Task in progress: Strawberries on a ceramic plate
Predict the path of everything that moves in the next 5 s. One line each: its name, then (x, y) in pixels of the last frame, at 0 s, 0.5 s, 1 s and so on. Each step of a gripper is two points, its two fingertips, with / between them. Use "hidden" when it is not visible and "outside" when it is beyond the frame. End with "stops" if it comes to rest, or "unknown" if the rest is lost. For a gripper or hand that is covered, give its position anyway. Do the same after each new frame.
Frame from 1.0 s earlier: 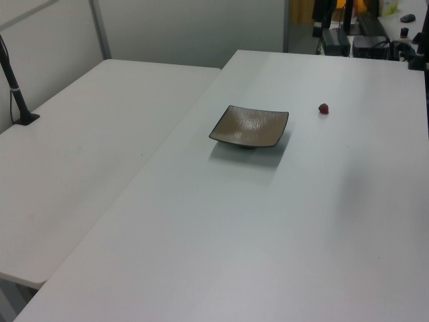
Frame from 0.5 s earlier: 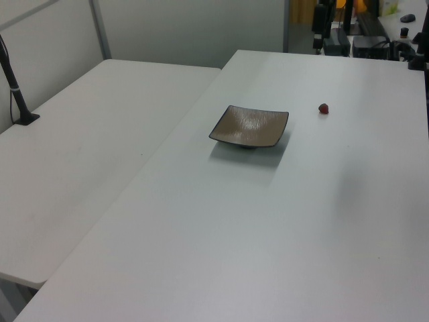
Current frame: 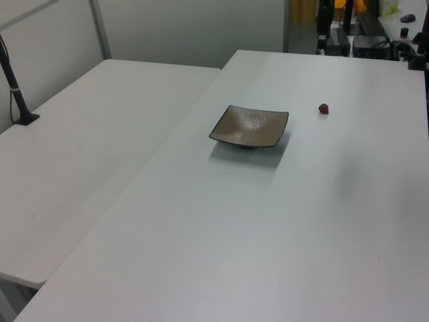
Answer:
red strawberry: (324, 109) (324, 109) (324, 109) (324, 109) (324, 109) (324, 109) (324, 109) (324, 109) (324, 108) (323, 105) (322, 84)
gripper: (325, 38)/(322, 49) (328, 35)/(333, 45) (322, 51)/(327, 62) (316, 67)/(320, 79) (319, 80)/(323, 92) (320, 89)/(324, 101) (317, 97)/(322, 111) (320, 101)/(325, 112) (323, 106)/(325, 112) (323, 106)/(325, 111) (322, 83)/(324, 88)

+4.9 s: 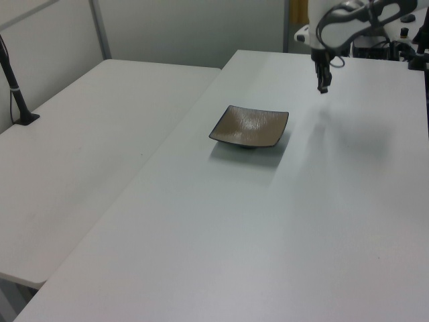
red strawberry: (322, 88) (320, 65) (311, 58) (293, 66) (271, 82) (254, 104) (247, 121) (246, 130) (247, 135) stops
gripper: (322, 88)/(324, 94) (320, 64)/(321, 68) (313, 54)/(312, 58) (295, 65)/(293, 68) (271, 82)/(268, 86) (255, 104)/(252, 108) (248, 122)/(245, 126) (248, 127)/(244, 133) (251, 116)/(244, 128) (288, 71)/(283, 82) (319, 43)/(313, 52)

